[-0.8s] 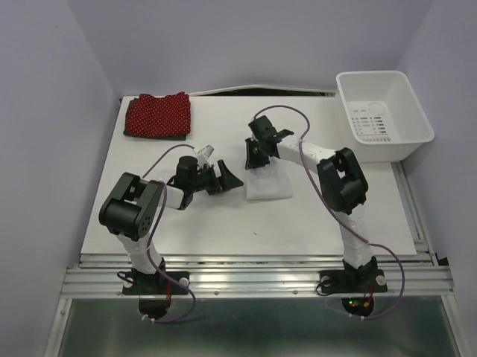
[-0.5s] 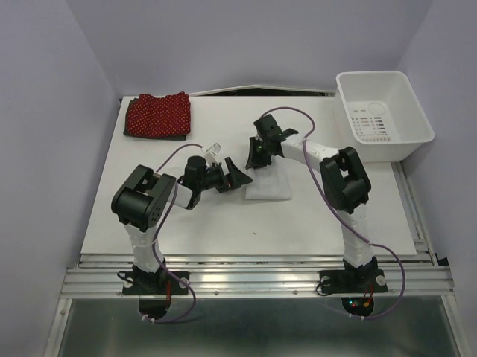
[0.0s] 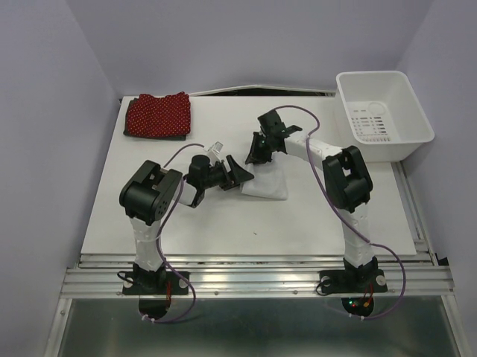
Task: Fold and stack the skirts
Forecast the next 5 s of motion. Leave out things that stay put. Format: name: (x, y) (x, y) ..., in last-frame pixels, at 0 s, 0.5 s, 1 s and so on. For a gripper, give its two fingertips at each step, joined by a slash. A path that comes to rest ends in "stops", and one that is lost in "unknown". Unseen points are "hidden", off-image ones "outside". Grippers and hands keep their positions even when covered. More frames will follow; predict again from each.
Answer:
white folded skirt: (266, 178) (265, 178) (255, 161) (204, 121) (193, 100) (184, 104) (175, 110) (169, 115) stops
robot's left gripper: (244, 180)/(254, 176) (251, 175)/(256, 172) (246, 164)/(247, 164) (198, 115)/(199, 115) (190, 93)/(192, 94) (166, 97)/(167, 97) (160, 117)/(163, 117) (135, 98)/(150, 98) (155, 86)/(159, 87) (164, 109)/(168, 108) (143, 105)/(159, 103)
robot's right gripper: (246, 163)/(248, 163) (247, 161)/(248, 162) (255, 138)/(274, 146) (275, 120)/(295, 126) (273, 123)/(294, 130) (272, 125)/(292, 131) (271, 126)/(291, 132) stops

